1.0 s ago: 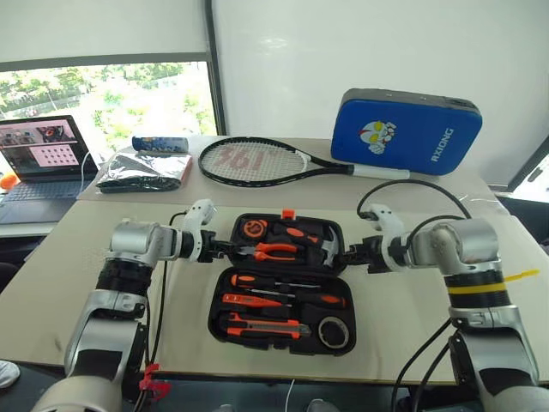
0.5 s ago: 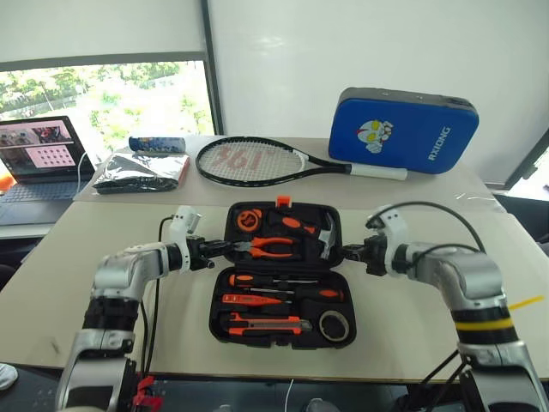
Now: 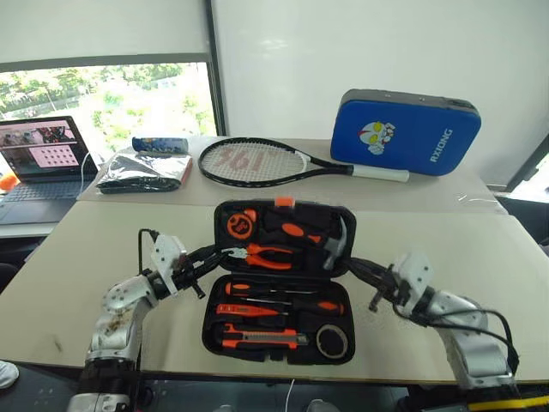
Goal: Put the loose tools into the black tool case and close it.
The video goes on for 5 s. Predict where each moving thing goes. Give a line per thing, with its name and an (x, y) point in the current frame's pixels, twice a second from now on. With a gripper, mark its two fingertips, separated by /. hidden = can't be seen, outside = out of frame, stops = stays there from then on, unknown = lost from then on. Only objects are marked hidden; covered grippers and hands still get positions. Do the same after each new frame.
black tool case with orange latch: (280, 282) (286, 299) (282, 314) (279, 320) (280, 315) (283, 288) (284, 282) stops
left gripper: (224, 248)/(228, 252) (217, 258)/(225, 289) (201, 271)/(215, 311) (170, 294)/(178, 325) (206, 318)/(206, 321) (224, 316)/(224, 319) (219, 290)/(219, 292) (279, 259)/(279, 261) (291, 259)/(291, 261) (287, 261)/(287, 264) (283, 262)/(283, 264)
right gripper: (347, 259)/(344, 263) (357, 276)/(352, 281) (363, 288)/(354, 319) (374, 317)/(372, 342) (352, 330)/(352, 333) (347, 280)/(347, 284) (349, 313)/(349, 316) (314, 329)/(314, 331) (299, 317)/(299, 319) (293, 315)/(293, 317) (301, 310)/(301, 313)

